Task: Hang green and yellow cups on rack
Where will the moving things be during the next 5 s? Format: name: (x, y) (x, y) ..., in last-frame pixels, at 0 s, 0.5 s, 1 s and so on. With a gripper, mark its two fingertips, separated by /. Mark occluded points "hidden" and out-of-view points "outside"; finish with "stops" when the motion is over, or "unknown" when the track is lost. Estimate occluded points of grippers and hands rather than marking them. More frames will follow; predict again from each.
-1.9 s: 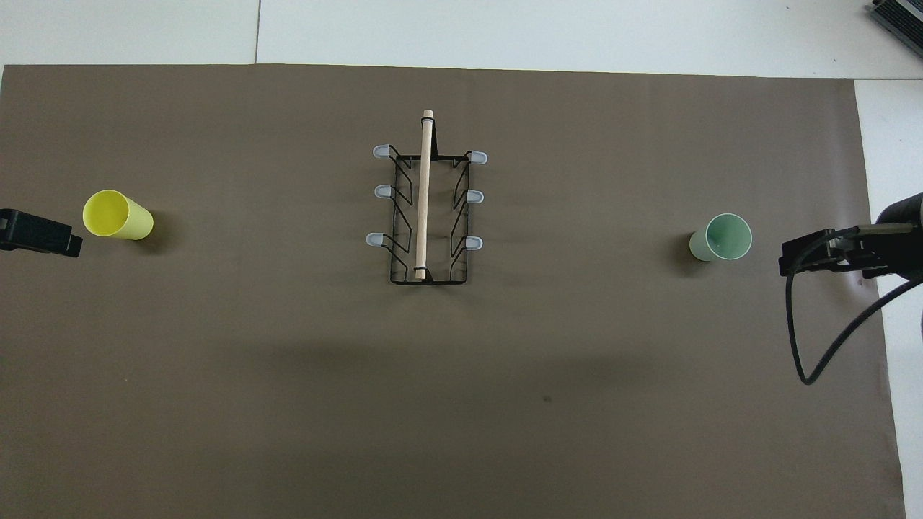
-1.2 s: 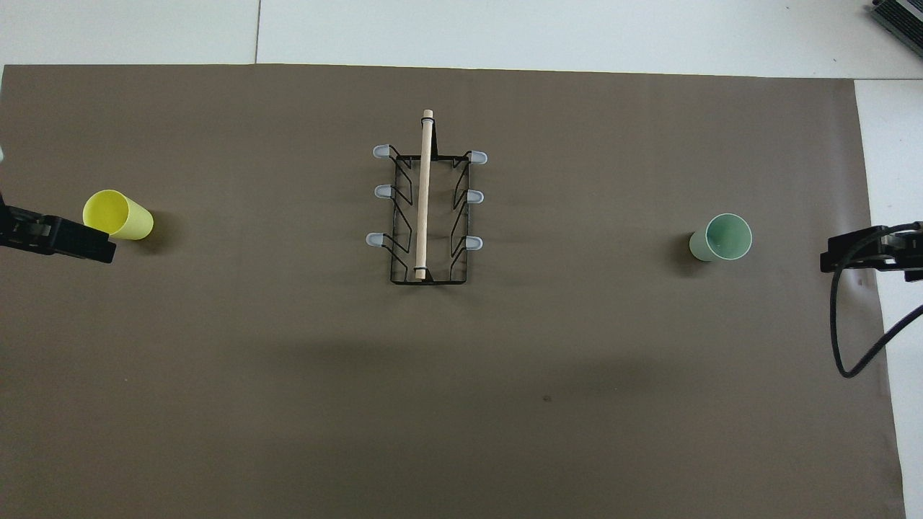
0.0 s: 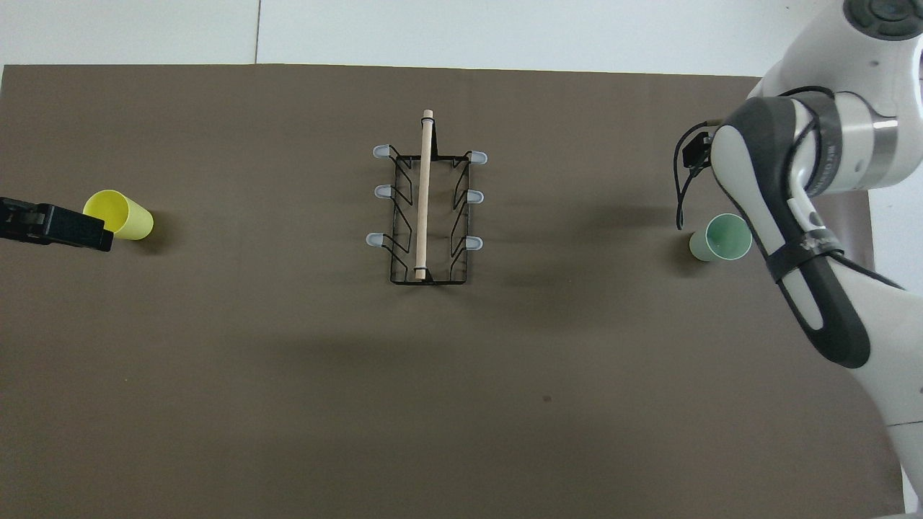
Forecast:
yellow cup: (118, 215) (118, 215) (118, 215) (118, 215) (118, 215) (118, 215) (118, 215) (118, 215) (120, 213) (122, 209) (99, 189)
green cup: (721, 238) (721, 238) (721, 238) (721, 238) (724, 236) (728, 232) (723, 223) hidden hidden (566, 182) (513, 185)
robot's left gripper: (102, 239)/(23, 232) (91, 211)/(13, 211) (76, 166)/(7, 178) (74, 159)/(14, 181) (69, 157)/(26, 195) (58, 157)/(41, 207) (75, 175)/(72, 225) (102, 200)/(116, 245) (124, 204)/(141, 248) (134, 199)/(150, 236) (117, 176)/(132, 208)
robot's right gripper: (753, 169)/(695, 170) (722, 177)/(676, 207) (714, 204)/(694, 251) (716, 212)/(712, 262) (720, 206)/(723, 256) (723, 215)/(729, 251) (717, 196)/(708, 235) (699, 206)/(680, 244) (656, 199)/(633, 235) (575, 168)/(547, 198) (505, 180)/(474, 207)

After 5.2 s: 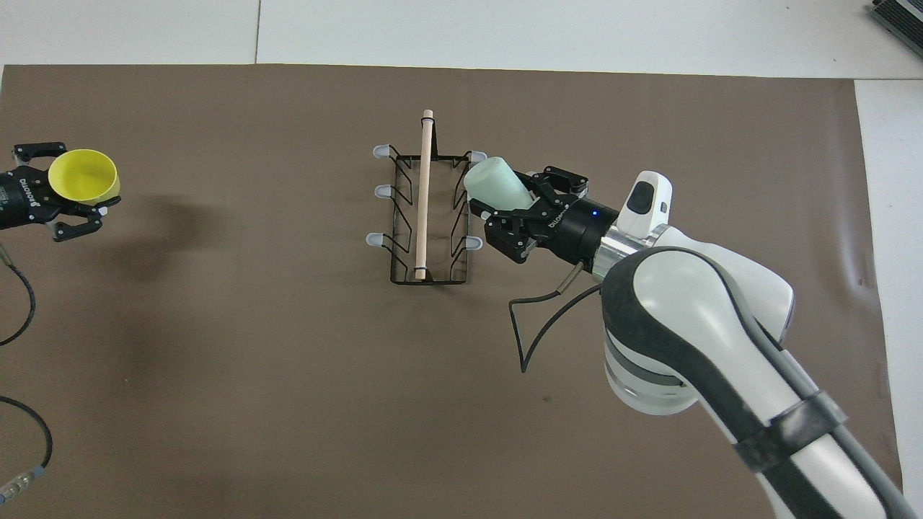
yellow cup: (85, 177) (65, 151) (99, 139) (151, 146) (210, 156) (260, 174) (289, 199) (321, 216) (349, 224) (366, 232) (381, 244)
green cup: (498, 189) (484, 202) (480, 213) (470, 225) (465, 238) (469, 244) stops
robot's left gripper: (99, 160)/(116, 195) (70, 133)/(88, 172) (93, 119)/(105, 160) (136, 115)/(131, 157) (191, 110)/(171, 149) (249, 138)/(219, 171) (299, 167)/(263, 195) (324, 180)/(289, 208) (345, 192)/(312, 219) (360, 193)/(329, 220) (374, 194)/(328, 234)
robot's right gripper: (506, 177)/(476, 205) (489, 187)/(460, 216) (481, 195)/(454, 228) (472, 208)/(448, 238) (463, 221)/(441, 252) (475, 215)/(444, 256) (506, 194)/(468, 238) (581, 164)/(544, 214) (632, 151)/(604, 208) (676, 158)/(651, 213) (717, 172)/(684, 224)

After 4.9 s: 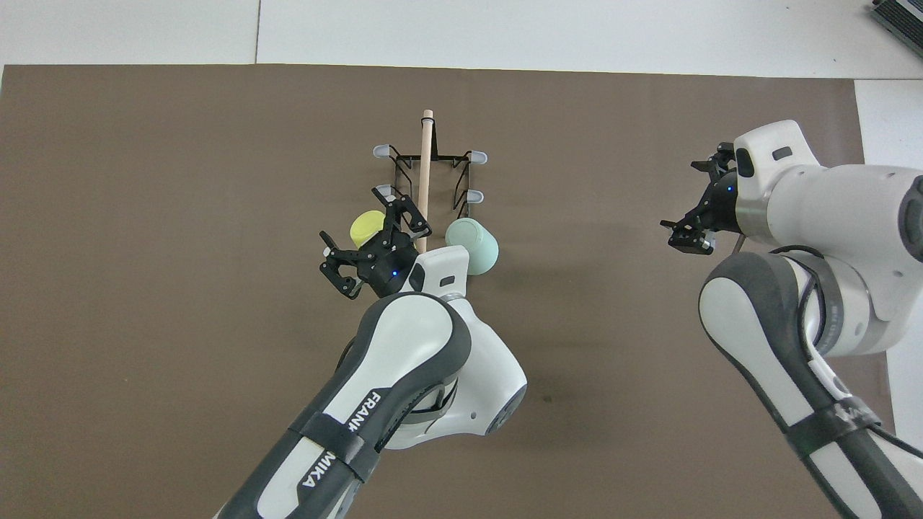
robot's left gripper: (373, 192)/(326, 232) (364, 193)/(310, 231) (299, 195)/(230, 211) (227, 214)/(150, 211) (135, 225)/(64, 218) (84, 225)/(9, 217) (89, 237)/(12, 226) (78, 246)/outside (89, 249)/(8, 234) (91, 254)/(10, 241) (93, 255)/(12, 245)
robot's right gripper: (696, 168)/(667, 222) (794, 191)/(737, 230) (849, 247)/(775, 252) (865, 267)/(790, 264) stops

